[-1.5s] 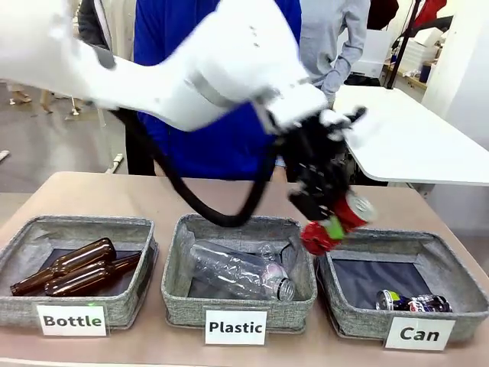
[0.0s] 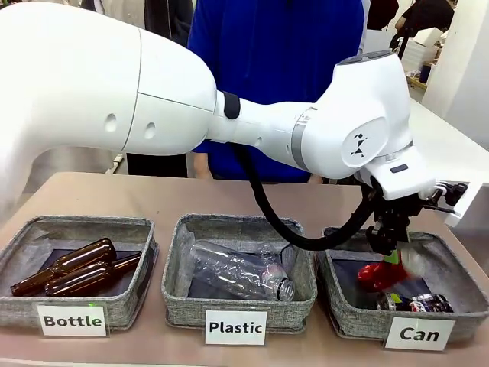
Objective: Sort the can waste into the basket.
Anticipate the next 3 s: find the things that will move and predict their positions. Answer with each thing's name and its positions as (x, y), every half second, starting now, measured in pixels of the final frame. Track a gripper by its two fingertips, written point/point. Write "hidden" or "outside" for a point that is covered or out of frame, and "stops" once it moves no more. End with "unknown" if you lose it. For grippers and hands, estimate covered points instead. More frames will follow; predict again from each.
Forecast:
crushed red can: (390, 271) (382, 264) stops
robot's left gripper: (408, 245)/(426, 214) (402, 232)/(420, 199) (309, 179)/(322, 157) (174, 136)/(190, 129) (88, 144)/(103, 154) (65, 170)/(80, 188) (71, 171)/(86, 189)
robot's right gripper: outside outside outside outside (443, 222)/(441, 184) outside outside

